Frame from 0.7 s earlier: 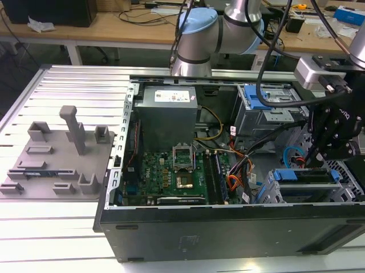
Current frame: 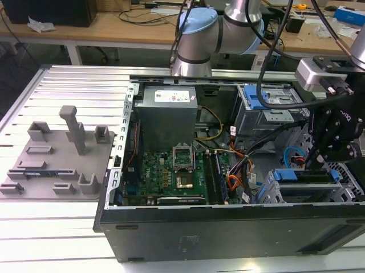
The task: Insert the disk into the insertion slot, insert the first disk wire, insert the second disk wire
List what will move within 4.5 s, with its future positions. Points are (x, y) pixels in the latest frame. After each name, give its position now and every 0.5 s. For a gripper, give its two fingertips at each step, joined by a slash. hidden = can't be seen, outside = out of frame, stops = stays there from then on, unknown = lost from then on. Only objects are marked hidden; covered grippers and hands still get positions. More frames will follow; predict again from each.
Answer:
gripper: (312, 163)/(314, 166) (312, 164)/(314, 167) (312, 165)/(314, 168) (312, 166)/(313, 169) (311, 167)/(313, 170) (311, 167)/(313, 170) (309, 170)/(310, 173) (307, 166)/(312, 175) (316, 154)/(321, 163) (322, 153)/(322, 153)

